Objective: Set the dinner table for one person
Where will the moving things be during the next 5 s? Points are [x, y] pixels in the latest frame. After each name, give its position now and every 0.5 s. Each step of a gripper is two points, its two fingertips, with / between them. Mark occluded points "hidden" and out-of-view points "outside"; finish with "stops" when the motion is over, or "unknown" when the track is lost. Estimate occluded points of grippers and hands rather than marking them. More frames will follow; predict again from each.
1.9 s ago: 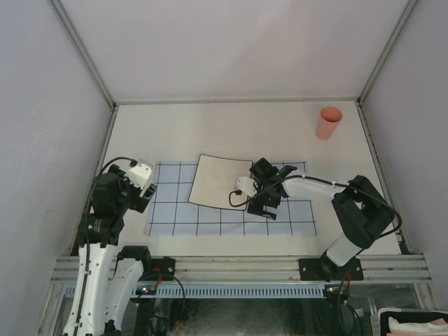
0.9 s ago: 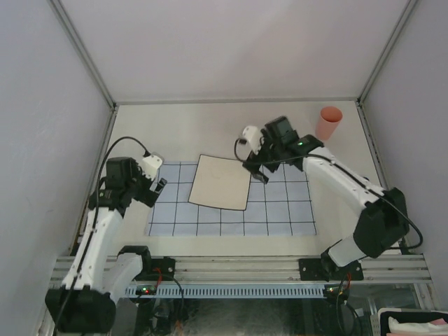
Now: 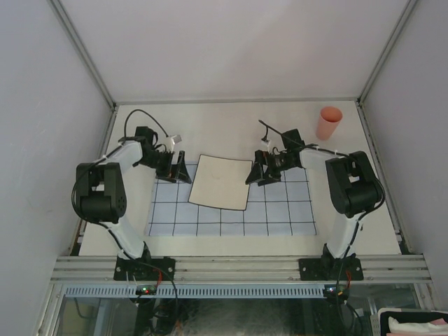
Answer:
robot's left gripper: [177, 181]/[191, 181] [181, 181]/[194, 180] [191, 181]/[203, 180] [195, 181]/[207, 178] [196, 181]/[200, 180] [197, 181]/[197, 181] [197, 180]/[197, 180] [196, 180]/[196, 180] [195, 183]/[195, 183] stops
robot's right gripper: [246, 182]/[257, 184] [239, 184]/[250, 184] [236, 183]/[246, 183] [236, 182]/[245, 183] [240, 184]/[245, 183] [244, 184]/[245, 184] [245, 185]/[246, 185] [245, 184]/[246, 184] [246, 183]/[247, 183] stops

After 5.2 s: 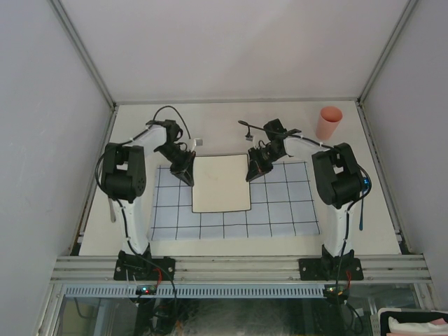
square cream plate: [221, 183] [223, 184] [224, 183] [228, 181] [243, 188] [258, 202] stops
blue checked cloth placemat: [233, 200] [234, 201] [234, 199] [234, 198] [235, 204] [244, 207] stops
robot's left gripper: [195, 185]/[195, 185] [198, 187]/[198, 187] [200, 185]/[200, 185] [202, 166]/[202, 166] [227, 163]/[227, 163] [230, 179]/[230, 179] [199, 175]/[208, 176] [175, 172]/[190, 178] [163, 174]/[178, 180] [160, 177]/[175, 185] [158, 180]/[174, 188]
robot's right gripper: [246, 180]/[246, 180] [246, 183]/[246, 182] [246, 180]/[246, 180] [246, 180]/[247, 181] [225, 189]/[225, 189] [226, 184]/[226, 184] [241, 181]/[248, 172] [260, 213]/[264, 194] [274, 223]/[276, 201] [300, 230]/[306, 209] [309, 232]/[317, 212]

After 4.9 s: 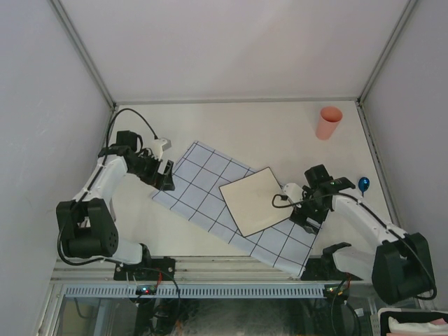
robot's right gripper: [308, 231]/[316, 211] [308, 229]/[315, 209] [307, 227]/[314, 208] [309, 221]/[316, 203] [309, 218]/[317, 202] [311, 202]/[321, 184] [310, 205]/[320, 186] [310, 204]/[320, 187] [315, 198]/[315, 198] [315, 198]/[316, 197] [317, 195]/[317, 194]

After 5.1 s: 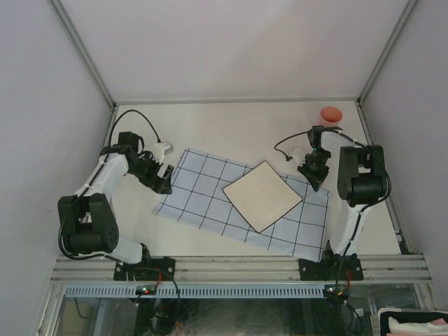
square cream plate: [262, 196] [268, 190] [271, 187] stops
blue checked cloth placemat: [248, 202] [252, 199] [256, 198] stops
robot's left gripper: [157, 182]/[171, 192] [157, 182]/[172, 192] [158, 182]/[172, 192] [158, 182]/[172, 192] [156, 179]/[171, 189] [154, 178]/[169, 189] [161, 183]/[175, 193] [205, 179]/[213, 185] [222, 189]/[228, 190] [235, 195]/[239, 197] [239, 195]/[244, 196]
robot's right gripper: [317, 190]/[317, 190] [319, 173]/[319, 173] [319, 167]/[319, 167] [317, 164]/[325, 153] [315, 165]/[326, 150] [311, 180]/[324, 165] [309, 184]/[322, 171] [293, 164]/[304, 158] [295, 174]/[305, 172] [298, 179]/[309, 177] [297, 180]/[308, 179]

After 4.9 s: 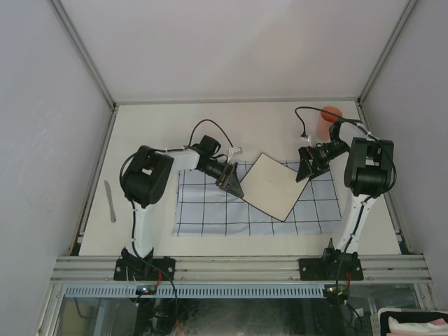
robot's right gripper: [297, 181]/[308, 179] [297, 179]/[309, 179] [297, 179]/[309, 178] [297, 179]/[309, 178] [297, 179]/[309, 178] [297, 179]/[309, 178] [299, 175]/[310, 177] [297, 178]/[307, 179] [312, 146]/[333, 135] [319, 145]/[340, 135] [311, 174]/[327, 171]

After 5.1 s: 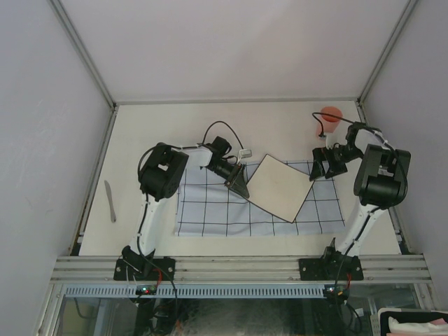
square cream plate: [279, 188] [279, 188] [278, 190] [278, 192] [277, 193] [274, 195] [270, 196] [265, 193] [262, 189] [260, 186] [258, 184]
blue checked cloth placemat: [258, 197] [258, 197] [258, 198] [258, 198] [257, 199] [255, 200] [253, 201] [250, 200] stops
robot's left gripper: [248, 198]/[249, 198] [248, 198]/[249, 198] [248, 198]/[249, 197] [248, 198]/[249, 197] [246, 199]/[247, 199] [243, 201]/[243, 201] [240, 202]/[241, 201] [234, 202]/[235, 202] [233, 196]/[233, 196] [230, 192]/[230, 192] [228, 191]/[228, 191]
robot's right gripper: [310, 179]/[325, 177] [299, 180]/[312, 178] [297, 178]/[306, 182] [298, 182]/[307, 187] [301, 188]/[305, 188] [300, 190]/[301, 190] [297, 188]/[298, 188] [292, 185]/[292, 185] [290, 181]/[291, 181] [287, 177]/[288, 178] [286, 175]/[286, 175]

